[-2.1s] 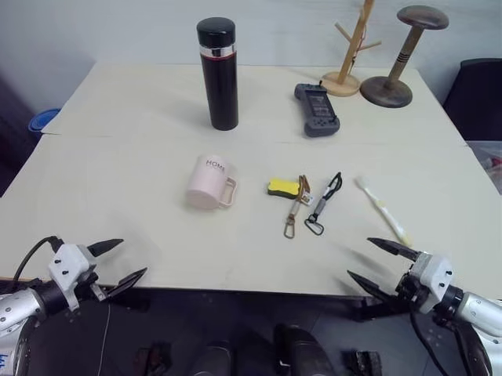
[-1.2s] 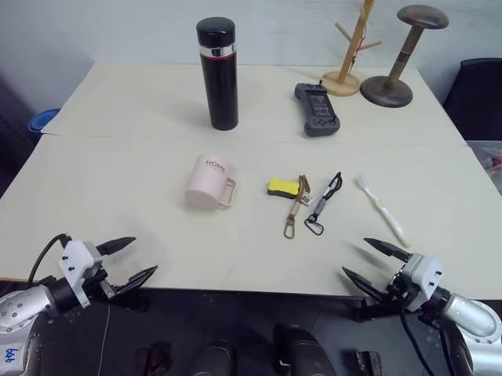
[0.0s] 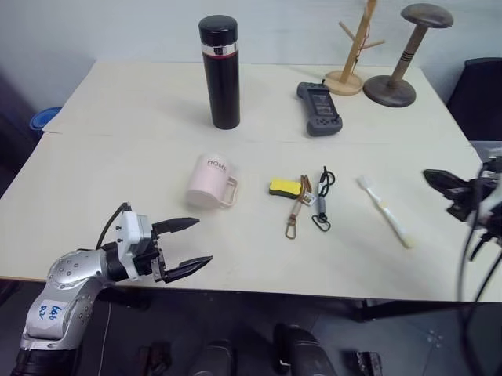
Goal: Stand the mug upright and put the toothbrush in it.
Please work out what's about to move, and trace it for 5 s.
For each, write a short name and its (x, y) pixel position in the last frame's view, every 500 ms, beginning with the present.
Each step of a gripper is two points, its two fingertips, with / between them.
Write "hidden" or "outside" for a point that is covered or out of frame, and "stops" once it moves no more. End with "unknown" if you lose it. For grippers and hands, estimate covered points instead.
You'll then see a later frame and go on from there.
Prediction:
pink mug: (211, 182) (204, 183) (207, 182) (208, 182) (204, 183) (206, 181) (201, 182) (201, 182) stops
white and yellow toothbrush: (385, 210) (376, 208) (380, 209) (381, 209) (377, 206) stops
black lanyard keychain: (323, 199) (316, 197) (359, 189) (429, 187) (443, 207) (446, 208) (438, 204) (439, 205) (440, 206) (443, 205) (445, 206)
brown lanyard keychain: (299, 204) (292, 203) (294, 204) (295, 204) (292, 203) (295, 203) (294, 201) (350, 197) (406, 192) (427, 201) (429, 202)
yellow and black sponge eraser: (285, 188) (278, 187) (281, 188) (282, 188) (278, 187) (281, 186) (275, 186) (272, 185) stops
left gripper: (200, 220)/(213, 256) (205, 220)/(217, 256) (209, 217)/(222, 254) (204, 215)/(216, 251) (182, 218)/(196, 251) (181, 213)/(196, 247) (195, 208)/(210, 243) (201, 208)/(215, 244) (207, 209)/(220, 245) (200, 209)/(214, 245) (171, 214)/(187, 245)
right gripper: (424, 170)/(423, 174) (344, 197)/(335, 203) (357, 188)/(352, 193) (427, 175)/(418, 182) (409, 180)/(386, 192) (295, 201)/(281, 208) (301, 200)/(296, 204) (354, 195)/(349, 200) (406, 191)/(402, 195) (427, 198)/(418, 208) (379, 182)/(359, 209)

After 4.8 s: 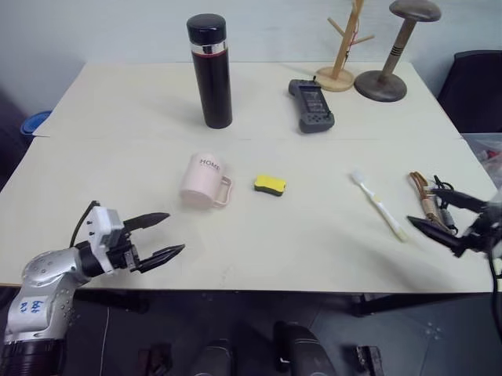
pink mug: (205, 182) (206, 181) (206, 181) (207, 181) (202, 181) (198, 180) (195, 178) (187, 172) (206, 163) (225, 171) (243, 185)
yellow and black sponge eraser: (270, 185) (271, 185) (308, 167) (406, 165) (442, 192) (442, 193) (443, 193) (444, 194) stops
left gripper: (170, 215)/(186, 245) (173, 212)/(189, 244) (188, 210)/(202, 244) (195, 207)/(209, 242) (177, 204)/(193, 233) (189, 192)/(212, 213) (201, 179)/(230, 192) (200, 178)/(230, 191) (219, 168)/(235, 181) (222, 180)/(233, 200) (220, 198)/(228, 225)
right gripper: (430, 190)/(406, 217) (303, 170)/(289, 197) (325, 163)/(314, 181) (418, 168)/(402, 180) (457, 191)/(426, 213) (414, 196)/(390, 225) (371, 202)/(353, 237) (362, 200)/(343, 235) (373, 198)/(351, 230) (393, 216)/(367, 246) (415, 239)/(384, 266)

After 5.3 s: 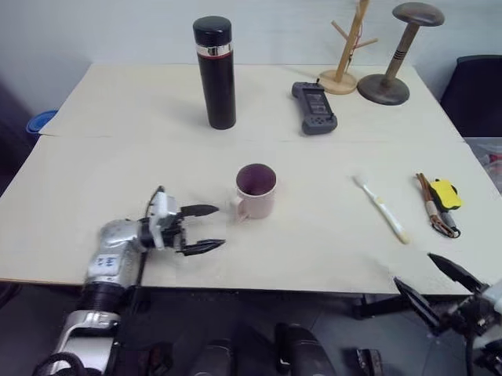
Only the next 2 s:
white and yellow toothbrush: (380, 208) (379, 207) (382, 209) (309, 163) (258, 132)
black lanyard keychain: (446, 208) (447, 209) (453, 211) (443, 206) (435, 202)
brown lanyard keychain: (431, 205) (433, 206) (438, 208) (428, 203) (422, 200)
yellow and black sponge eraser: (445, 195) (446, 195) (451, 197) (441, 192) (435, 189)
left gripper: (220, 208)/(226, 240) (199, 206)/(205, 241) (205, 212)/(211, 251) (201, 201)/(210, 239) (193, 190)/(205, 226)
right gripper: (428, 253)/(394, 278) (407, 237)/(386, 251) (379, 204)/(373, 208) (309, 163)/(302, 168) (261, 133)/(250, 139)

